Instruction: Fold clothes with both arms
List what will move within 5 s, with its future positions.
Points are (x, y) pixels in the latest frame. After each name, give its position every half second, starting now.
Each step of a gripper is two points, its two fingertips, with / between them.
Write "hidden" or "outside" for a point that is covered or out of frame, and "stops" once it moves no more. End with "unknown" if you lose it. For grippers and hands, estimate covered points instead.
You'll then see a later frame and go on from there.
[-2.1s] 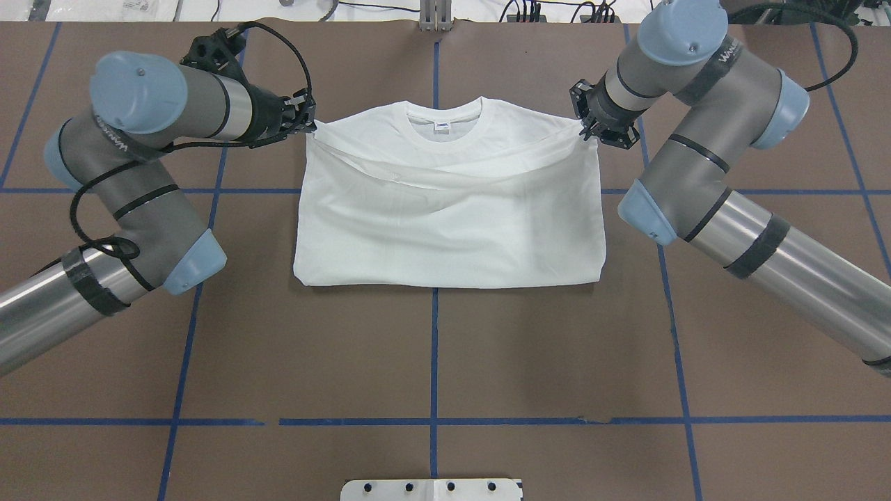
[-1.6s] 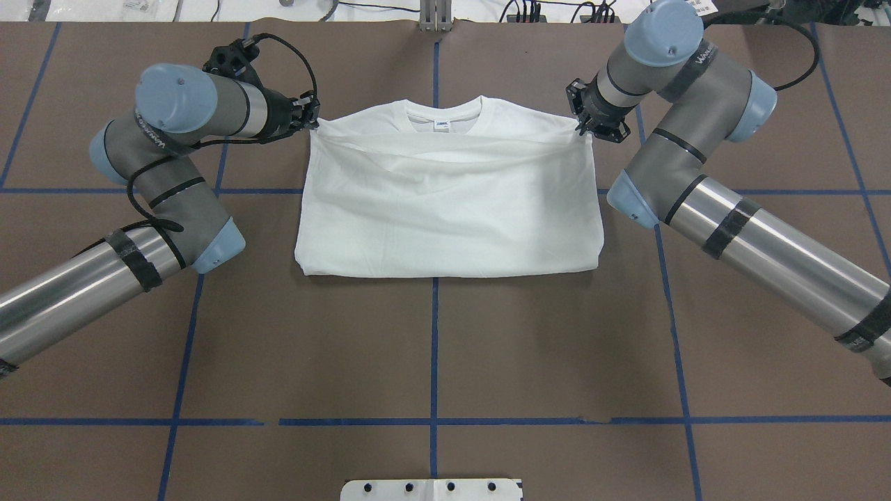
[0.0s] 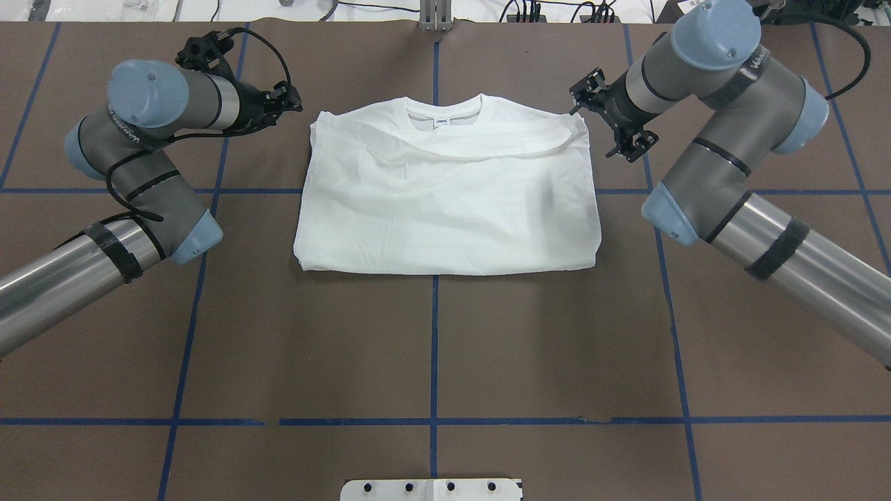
white T-shirt: (447, 191) (447, 191) (447, 191) (447, 191) (447, 191) (476, 225) (505, 302) (519, 347) (518, 345) (505, 334) (491, 322)
robot's left gripper: (276, 120)/(300, 107) (276, 119)/(300, 106) (275, 119)/(300, 106) (277, 117)/(302, 104) (270, 138)/(294, 124) (294, 220)/(317, 200) (308, 293)/(333, 269) (326, 335)/(354, 311) (349, 339)/(370, 322) (351, 318)/(356, 314) (337, 271)/(337, 270)
robot's right gripper: (574, 116)/(607, 153) (573, 203)/(606, 242) (570, 241)/(604, 278) (572, 256)/(587, 272) (584, 249)/(585, 250) (594, 330)/(595, 331) (583, 455)/(584, 456) outside (567, 479)/outside (569, 446)/(619, 500) (570, 435)/(618, 489)

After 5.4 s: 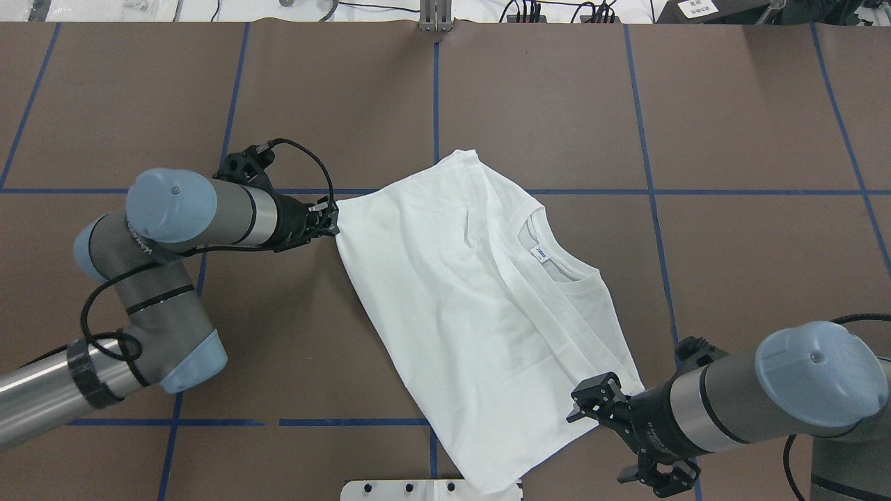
white T-shirt: (482, 313) (464, 286) (452, 267) stops
robot's left gripper: (343, 197)/(343, 197) (364, 131)/(365, 130) (339, 138)/(363, 123) (307, 147)/(332, 130) (298, 152)/(323, 134) (297, 153)/(322, 135) (293, 156)/(318, 139) stops
robot's right gripper: (570, 405)/(615, 459) (555, 346)/(594, 398) (521, 340)/(566, 378) (502, 369)/(559, 374) (502, 380)/(555, 362) (500, 377)/(549, 354) (505, 364)/(553, 339) (548, 353)/(596, 327) (573, 370)/(629, 355) (512, 372)/(565, 394) (518, 374)/(555, 416)

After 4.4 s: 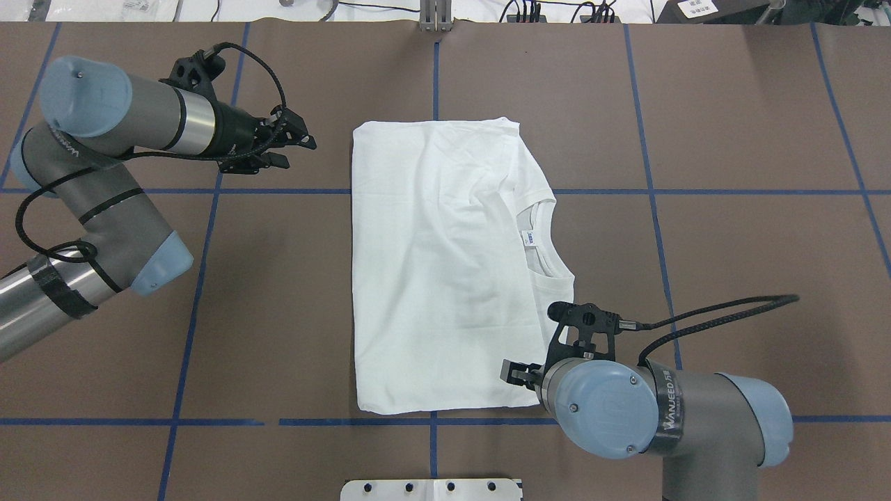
robot's left gripper: (289, 162)/(314, 144) (290, 161)/(315, 144) (290, 161)/(315, 143) (290, 160)/(315, 143) (289, 160)/(314, 142) (288, 159)/(313, 141) (300, 175)/(324, 153) (310, 275)/(334, 252) (338, 374)/(363, 350) (349, 412)/(373, 391) (359, 412)/(366, 406)
robot's right gripper: (523, 372)/(580, 385) (510, 374)/(552, 414) (528, 377)/(559, 417) (531, 381)/(555, 413) (537, 382)/(552, 403) (539, 384)/(552, 401) (542, 389)/(544, 390) (540, 390)/(542, 392) (538, 397)/(540, 399) stops

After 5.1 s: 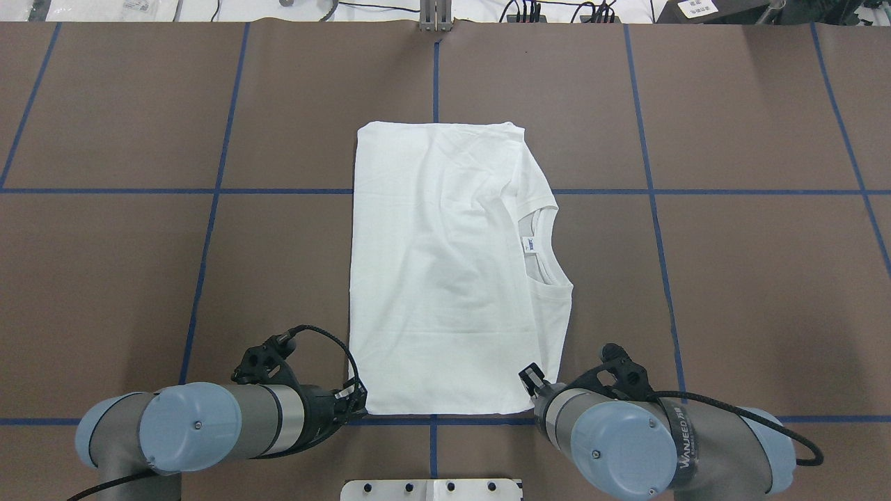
white T-shirt: (451, 270) (451, 270) (451, 267) (451, 264) (452, 262) (451, 256) (443, 239) (439, 227) stops
robot's left gripper: (361, 409)/(364, 407) (365, 404)/(366, 403) (369, 447)/(370, 446) (372, 385)/(373, 384) (369, 267)/(371, 266) (367, 217)/(369, 216) (365, 178)/(366, 178) (348, 152)/(352, 149) (304, 127)/(330, 110) (239, 131)/(269, 125) (86, 126)/(115, 133)
robot's right gripper: (537, 397)/(539, 400) (535, 399)/(537, 401) (541, 424)/(542, 426) (553, 360)/(554, 363) (534, 252)/(535, 254) (519, 211)/(521, 213) (513, 186)/(515, 187) (514, 160)/(519, 165) (556, 116)/(591, 143) (662, 119)/(710, 138) (830, 147)/(882, 152)

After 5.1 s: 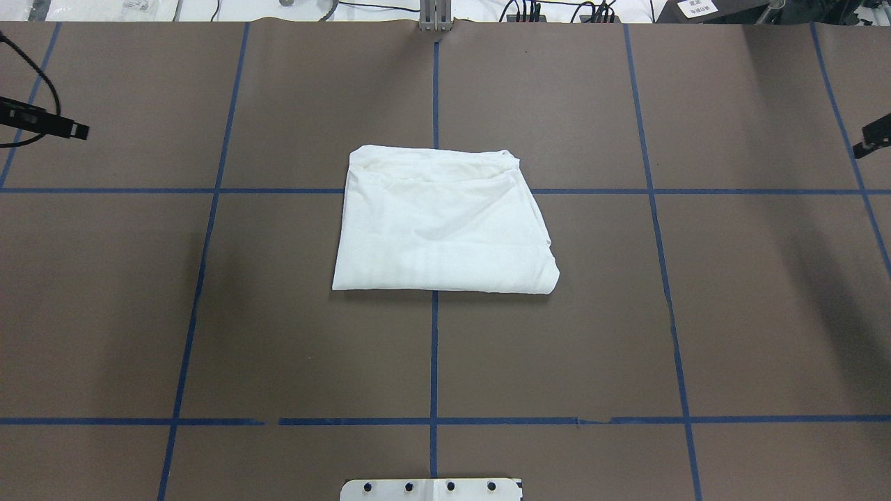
robot's left gripper: (56, 124)/(86, 134) outside outside outside outside outside outside stops
robot's right gripper: (856, 157)/outside outside outside outside outside outside outside outside outside outside outside

